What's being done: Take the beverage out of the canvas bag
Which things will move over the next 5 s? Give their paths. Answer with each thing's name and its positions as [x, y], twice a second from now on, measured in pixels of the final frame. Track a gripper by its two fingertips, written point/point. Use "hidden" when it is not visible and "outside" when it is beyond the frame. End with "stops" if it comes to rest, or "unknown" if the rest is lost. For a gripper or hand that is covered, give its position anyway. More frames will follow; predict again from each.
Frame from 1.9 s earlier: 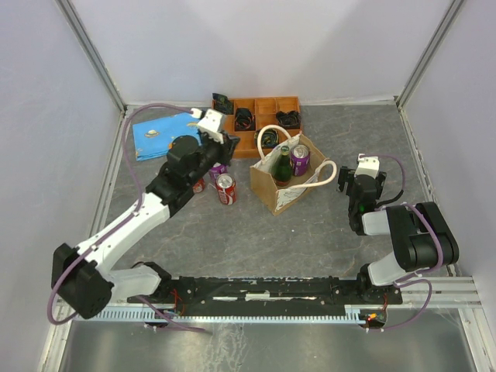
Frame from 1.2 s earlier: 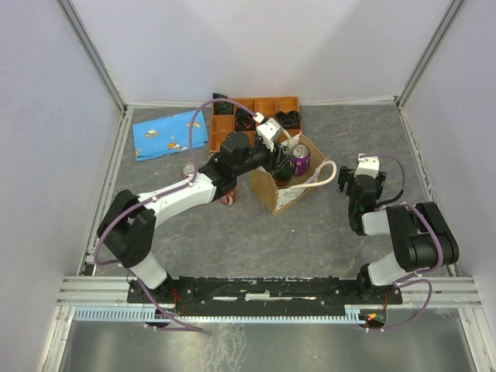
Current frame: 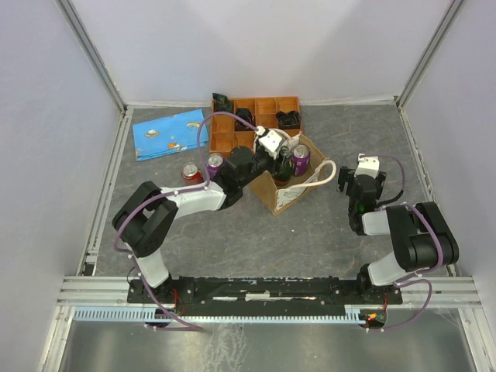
green glass bottle: [283, 168] [283, 168] [283, 168] [283, 168] [284, 162] [281, 148] [254, 142] [209, 171] [199, 191] stops
robot's left gripper: [282, 144]/[294, 154] [276, 138]/[291, 151] [281, 140]/[295, 152] [286, 143]/[292, 148] [286, 144]/[293, 149] [293, 113]/[301, 119] [254, 95]/[263, 101] [199, 138]/[209, 141] [190, 160]/[200, 162] [192, 171]/[201, 173] [187, 168]/[196, 169]

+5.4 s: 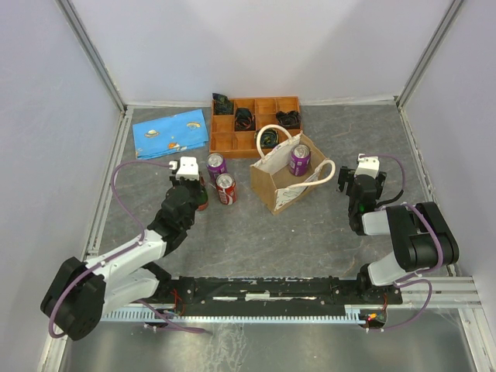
purple soda can: [299, 160] [299, 160] [299, 160] [299, 160] [299, 160] [299, 160] [299, 160] [299, 160] [299, 160] [299, 152] [289, 138]
robot's left gripper: [187, 167]/[196, 167] [180, 165]/[206, 164] [186, 139]/[216, 140] [270, 117]/[291, 130] [304, 132]/[321, 147] [294, 144]/[312, 158] [290, 150]/[309, 164] [295, 152]/[307, 160] [294, 151]/[309, 161] [295, 140]/[310, 151] [281, 115]/[299, 127]

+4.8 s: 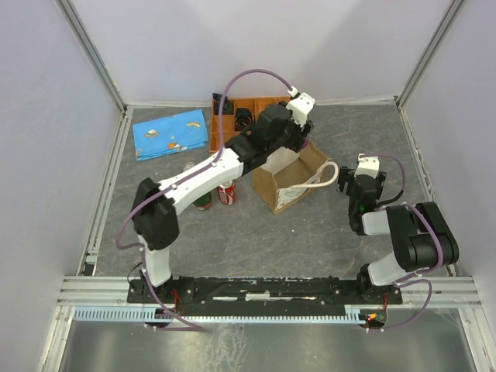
purple soda can: [300, 137] [271, 139] hidden hidden hidden hidden hidden [216, 221] stops
robot's left gripper: [291, 122]/[307, 134] [256, 127]/[276, 139] [218, 174]/[238, 184] [210, 200]/[229, 207] [207, 210]/[225, 215] [209, 209]/[228, 212] [200, 213]/[227, 216] [200, 198]/[228, 201] [189, 142]/[220, 144] [125, 143]/[153, 134] [93, 177]/[117, 163]

